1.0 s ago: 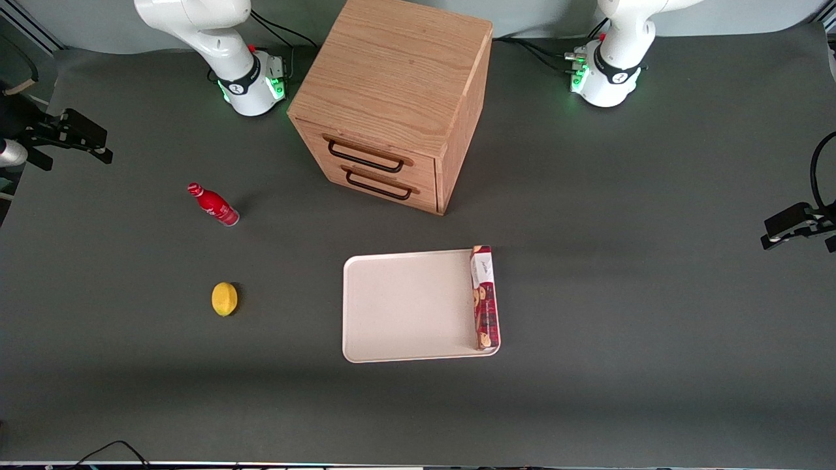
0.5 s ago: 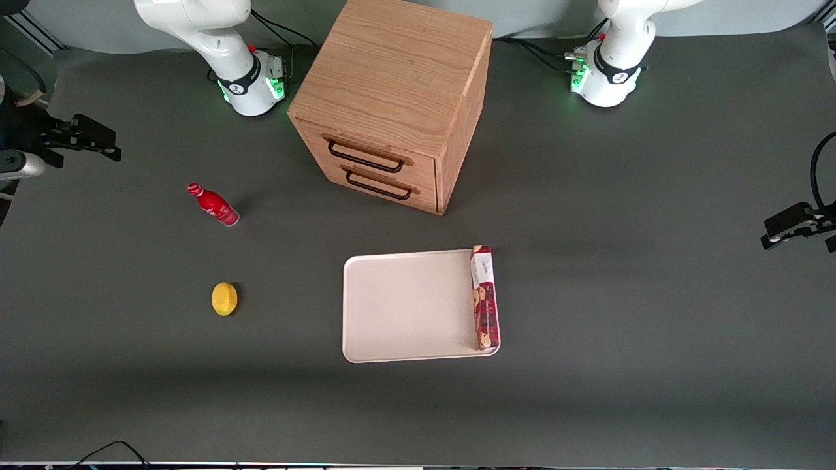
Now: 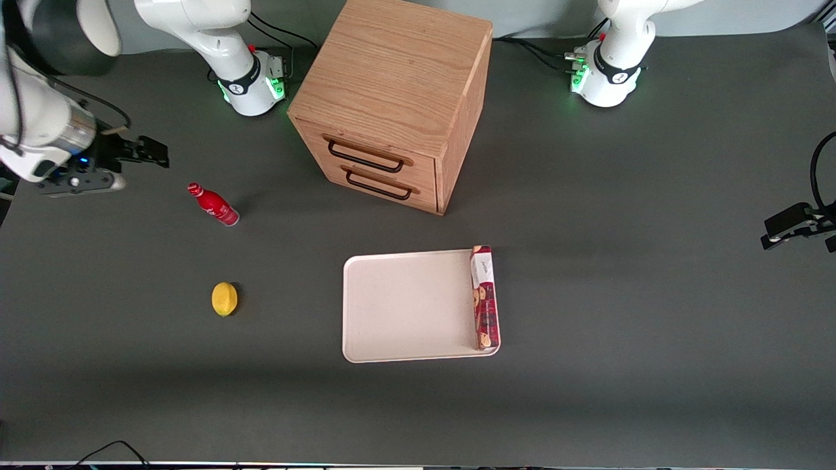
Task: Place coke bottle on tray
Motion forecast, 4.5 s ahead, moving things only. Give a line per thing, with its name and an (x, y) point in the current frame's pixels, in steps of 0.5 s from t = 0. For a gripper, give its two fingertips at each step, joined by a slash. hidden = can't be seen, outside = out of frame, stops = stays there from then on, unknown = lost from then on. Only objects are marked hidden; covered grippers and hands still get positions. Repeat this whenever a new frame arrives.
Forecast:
red coke bottle: (216, 206) (216, 206) (203, 201) (184, 194) (172, 188) (221, 206) (329, 264) (362, 292) stops
left gripper: (167, 166)/(163, 154) (199, 188)/(202, 176) (194, 191)/(199, 180) (168, 184)/(173, 174) (150, 178)/(156, 169) (204, 194)/(210, 184) (327, 258)/(332, 247) (355, 277)/(361, 264) (338, 254)/(343, 239) (321, 232)/(327, 215)

